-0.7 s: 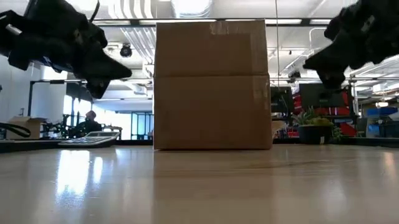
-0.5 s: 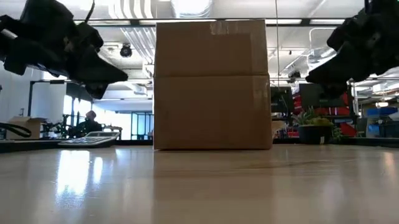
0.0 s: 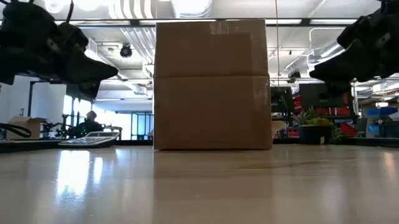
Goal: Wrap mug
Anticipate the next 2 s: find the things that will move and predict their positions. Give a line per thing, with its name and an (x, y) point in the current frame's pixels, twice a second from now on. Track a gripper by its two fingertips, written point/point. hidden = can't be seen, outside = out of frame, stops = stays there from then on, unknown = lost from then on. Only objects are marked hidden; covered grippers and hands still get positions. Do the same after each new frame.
left gripper: (118, 72)/(93, 99) (106, 60)/(87, 92) (96, 53)/(82, 88) (97, 61)/(82, 92) (97, 67)/(82, 95)
right gripper: (310, 74)/(334, 96) (312, 66)/(334, 92) (313, 59)/(334, 89) stops

